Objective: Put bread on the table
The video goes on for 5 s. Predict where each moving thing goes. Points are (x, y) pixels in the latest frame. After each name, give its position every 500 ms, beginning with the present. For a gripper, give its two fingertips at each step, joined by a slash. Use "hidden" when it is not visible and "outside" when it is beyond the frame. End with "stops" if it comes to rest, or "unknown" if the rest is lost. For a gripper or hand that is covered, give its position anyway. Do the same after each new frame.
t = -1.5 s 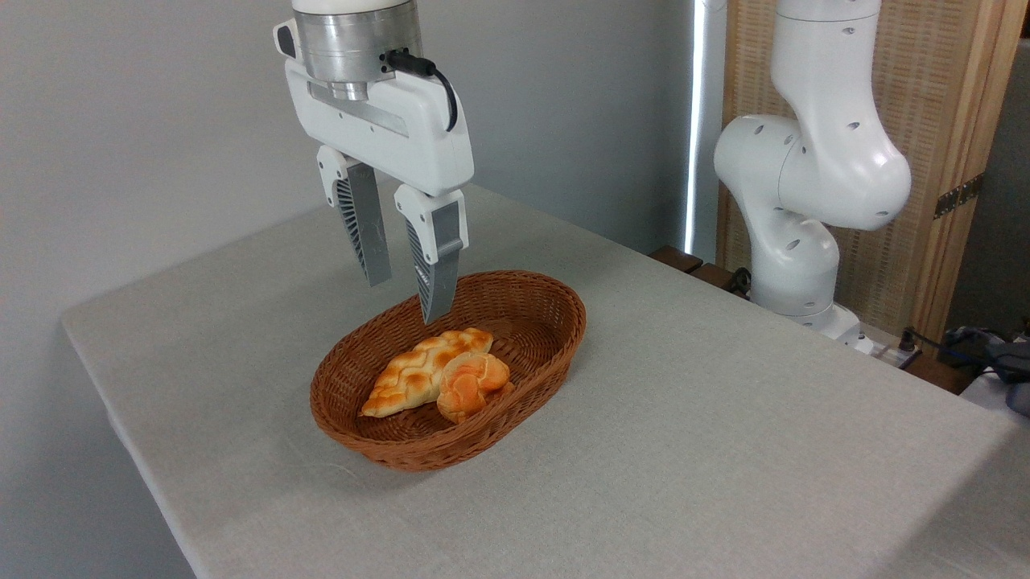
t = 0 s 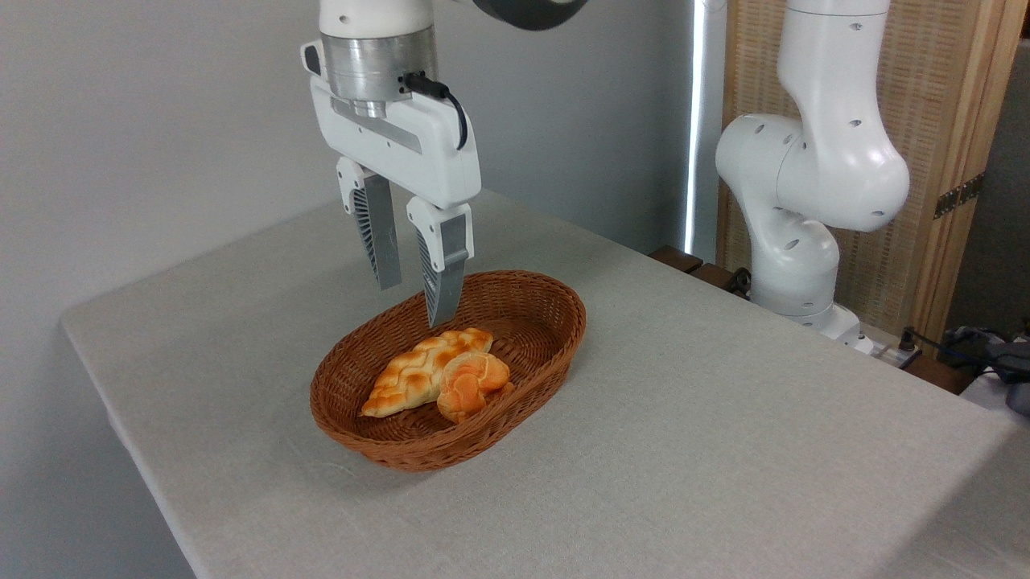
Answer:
round orange bread roll: (473, 389) (473, 389) (473, 389) (473, 389) (473, 389) (472, 389) (472, 388) (470, 386) (453, 377) (457, 382) (497, 410)
robot gripper: (389, 286)/(441, 323) (402, 310)/(449, 349) (421, 321)/(463, 358) (437, 332)/(478, 371) (453, 341)/(489, 382) (456, 351)/(486, 385) (459, 361)/(483, 389) (458, 365)/(479, 389) (441, 352)/(464, 376) (446, 353)/(471, 380) (485, 375)/(510, 408)

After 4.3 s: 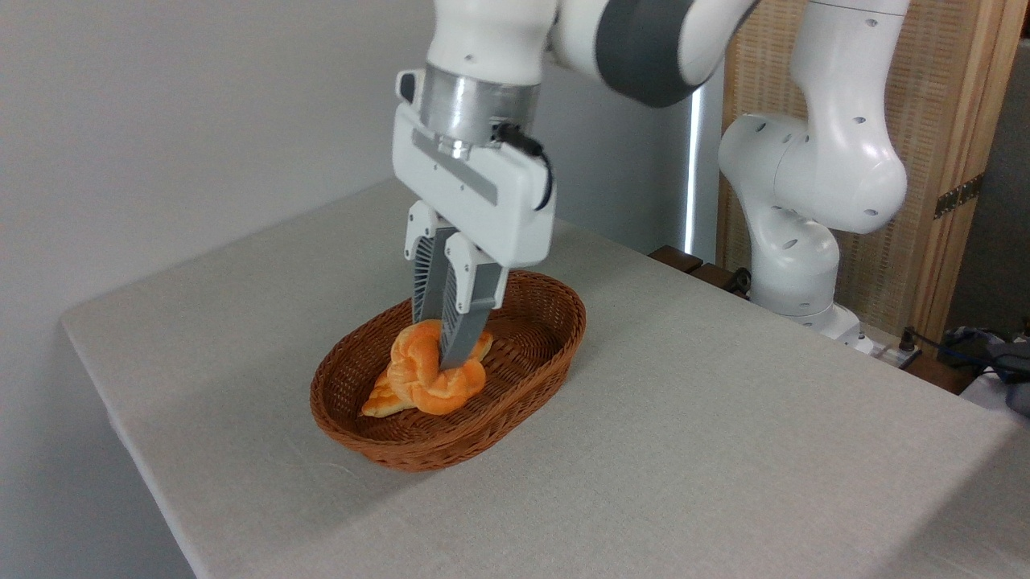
round orange bread roll: (436, 368) (488, 402) (512, 421) (515, 426) (524, 447) (546, 520) (550, 521) stops
robot gripper: (427, 341)/(451, 367) (476, 370)/(502, 400) (499, 383)/(521, 420) (502, 387)/(525, 424) (505, 394)/(528, 428) (497, 398)/(524, 423) (458, 352)/(499, 382) (419, 305)/(473, 341) (385, 271)/(449, 311) (371, 283)/(432, 324) (364, 292)/(424, 333)

